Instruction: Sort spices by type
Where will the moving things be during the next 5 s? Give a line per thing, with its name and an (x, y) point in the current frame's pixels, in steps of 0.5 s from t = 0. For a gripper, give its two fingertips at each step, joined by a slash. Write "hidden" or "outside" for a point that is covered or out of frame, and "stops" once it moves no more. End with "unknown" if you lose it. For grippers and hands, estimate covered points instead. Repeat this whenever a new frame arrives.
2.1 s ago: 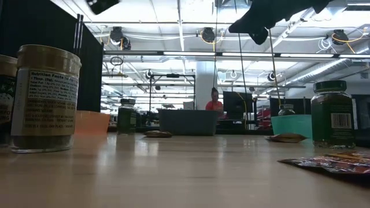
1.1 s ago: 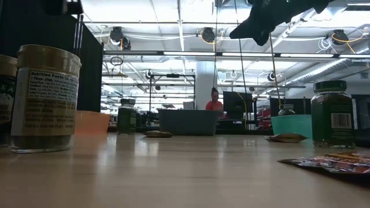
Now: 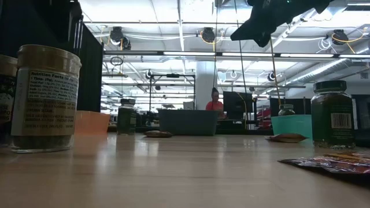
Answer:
robot's left gripper: (64, 41)/(43, 5) (61, 57)/(38, 30) (66, 58)/(47, 35) (65, 58)/(45, 34) (63, 54)/(38, 29) (67, 65)/(44, 48) (67, 65)/(42, 48) (61, 58)/(33, 37) (63, 56)/(36, 33) (63, 59)/(37, 38) (61, 65)/(35, 46)

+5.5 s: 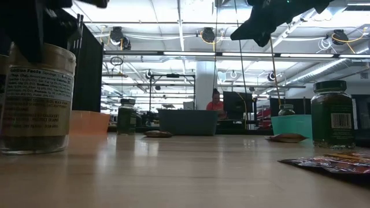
tan-lidded spice jar with nutrition label: (38, 98) (34, 98) (42, 83) (97, 38) (103, 55) (111, 55) (105, 54) (102, 67) (100, 80) (97, 94) (98, 103)
robot's left gripper: (61, 77)/(35, 63) (60, 83)/(34, 71) (61, 61)/(35, 44) (108, 34)/(102, 20) (109, 53)/(107, 49) (117, 44)/(120, 45) (102, 47)/(111, 48) (101, 62)/(112, 63) (91, 80)/(103, 80) (93, 87)/(105, 87) (93, 95)/(105, 96)

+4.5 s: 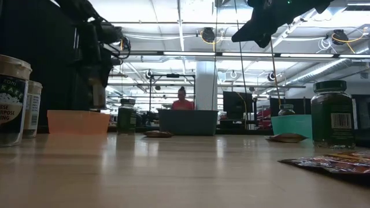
tan-lidded spice jar with nutrition label: (97, 94) (98, 103) (99, 108) (99, 113) (99, 116) stops
robot's left gripper: (93, 87)/(105, 87) (93, 95)/(105, 96) (94, 99)/(106, 101) (93, 104)/(106, 105) (93, 104)/(107, 105) (93, 102)/(107, 104) (92, 95)/(105, 97) (104, 76)/(116, 76) (139, 51)/(146, 45) (158, 53)/(159, 45) (170, 65)/(172, 61)
robot's right gripper: (232, 39)/(232, 39) (232, 39)/(232, 39) (233, 40)/(233, 40) (233, 40)/(233, 40) (233, 40)/(233, 40) (233, 40)/(233, 40) (233, 40)/(233, 40) (235, 43)/(235, 43) (230, 64)/(230, 64) (235, 87)/(235, 87) (246, 82)/(246, 82)

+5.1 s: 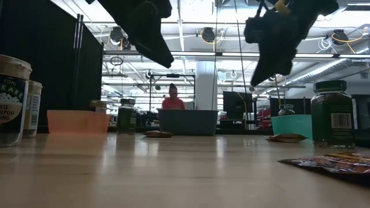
robot's left gripper: (170, 66)/(172, 62) (169, 66)/(171, 63) (169, 65)/(170, 65) (174, 46)/(173, 44) (161, 18)/(158, 13) (159, 21)/(156, 17) (159, 21)/(157, 17) (159, 21)/(157, 17) (158, 23)/(156, 19) stops
robot's right gripper: (252, 84)/(252, 84) (292, 67)/(292, 67) (338, 50)/(338, 50) (366, 41)/(366, 41) (343, 43)/(344, 43) (325, 57)/(341, 60) (321, 69)/(345, 72) (314, 76)/(338, 80) (311, 82)/(337, 85) (310, 96)/(337, 100) (317, 97)/(335, 99)

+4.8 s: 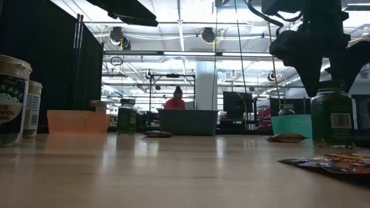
green-lidded herb jar with barcode: (332, 114) (328, 111) (274, 57) (275, 63) (276, 69) (277, 75) (298, 91) (298, 104) (299, 115) (300, 117) (300, 118)
robot's right gripper: (314, 97)/(338, 100) (317, 96)/(335, 98) (269, 39)/(282, 48) (258, 44)/(268, 49) (265, 60)/(273, 63) (274, 66)/(281, 68) (292, 82)/(300, 83) (292, 96)/(300, 96) (294, 109)/(302, 109) (294, 111)/(304, 111) (289, 106)/(301, 106)

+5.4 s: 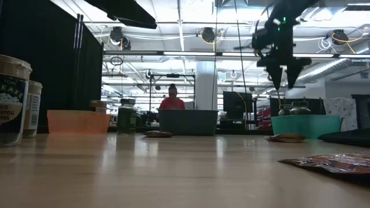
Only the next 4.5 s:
robot's left gripper: (157, 27)/(155, 22) (154, 32)/(152, 27) (153, 37)/(154, 27) (159, 60)/(161, 48) (159, 57)/(163, 39) (168, 43)/(174, 22) (174, 51)/(183, 38) (158, 81)/(159, 87) (161, 107)/(161, 116) (160, 118)/(157, 125)
robot's right gripper: (279, 89)/(291, 88) (260, 47)/(269, 51) (233, 22)/(236, 33) outside outside outside outside outside outside outside

